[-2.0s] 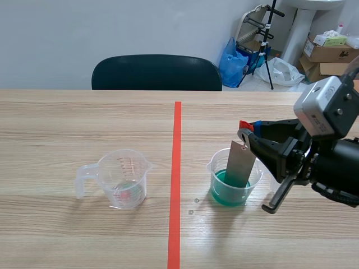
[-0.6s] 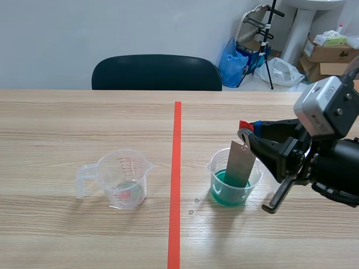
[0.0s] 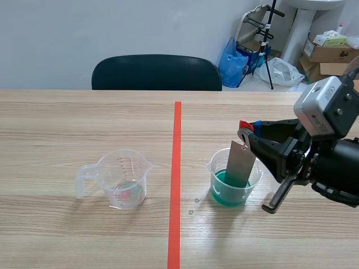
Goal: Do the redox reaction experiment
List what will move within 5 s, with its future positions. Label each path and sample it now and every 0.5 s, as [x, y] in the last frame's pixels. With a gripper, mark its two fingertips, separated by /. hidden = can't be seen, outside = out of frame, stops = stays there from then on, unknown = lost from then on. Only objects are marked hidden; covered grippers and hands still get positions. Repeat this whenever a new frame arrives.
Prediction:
rectangular metal strip: [238, 169] [238, 169] [238, 169] [238, 168] [237, 163] [238, 156] [241, 137] [246, 120] [255, 109] [258, 106] [258, 106]
red clip: [246, 129] [246, 129] [246, 129] [246, 128] [247, 121] [249, 111] [251, 86] [257, 60] [267, 43] [271, 41] [271, 41]
robot's right gripper: [245, 129]/[246, 128] [245, 129]/[246, 128] [245, 129]/[246, 128] [245, 129]/[246, 128] [245, 129]/[246, 128] [249, 108]/[250, 107] [248, 84]/[249, 83] [264, 49]/[264, 48] [267, 37]/[268, 36] [270, 36]/[271, 35] [270, 36]/[271, 35]

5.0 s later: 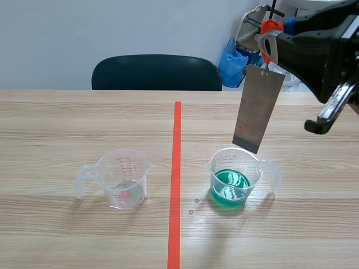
robot's left gripper: outside outside outside outside outside outside outside outside outside [45, 182]/[45, 182] [161, 136]/[161, 136]

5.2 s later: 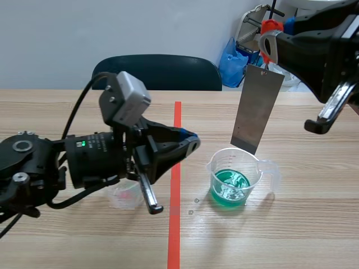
robot's left gripper: [194, 134]/[194, 134] [205, 132]/[205, 132] [211, 130]/[211, 130] [207, 130]/[207, 130] [87, 131]/[87, 131] outside outside outside outside stops

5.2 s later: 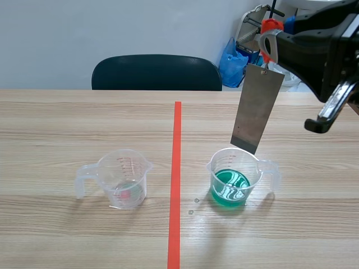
rectangular metal strip: [257, 106] [257, 106] [257, 106] [257, 106] [257, 106] [257, 106] [257, 107] [251, 122] [246, 140] [241, 155] [236, 165]
red clip: [271, 40] [271, 40] [271, 40] [271, 40] [271, 40] [271, 40] [271, 40] [265, 61] [259, 88] [251, 112] [246, 124]
robot's right gripper: [270, 35]/[271, 34] [270, 35]/[271, 34] [270, 35]/[271, 34] [270, 35]/[271, 34] [270, 35]/[271, 34] [270, 35]/[271, 34] [270, 35]/[270, 34] [272, 56]/[272, 55] [259, 86]/[259, 86] [246, 117]/[246, 117] [246, 123]/[247, 122]

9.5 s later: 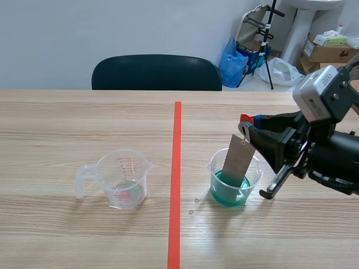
rectangular metal strip: [236, 165] [236, 165] [236, 165] [237, 165] [241, 155] [245, 132] [252, 112] [258, 103] stops
red clip: [246, 124] [246, 124] [246, 124] [247, 124] [252, 108] [257, 76] [264, 48] [271, 33] stops
robot's right gripper: [246, 123]/[246, 123] [246, 123]/[246, 123] [246, 123]/[246, 123] [246, 123]/[246, 123] [251, 106]/[252, 105] [258, 68]/[259, 67] [260, 42]/[261, 42] [271, 25]/[272, 25] stops

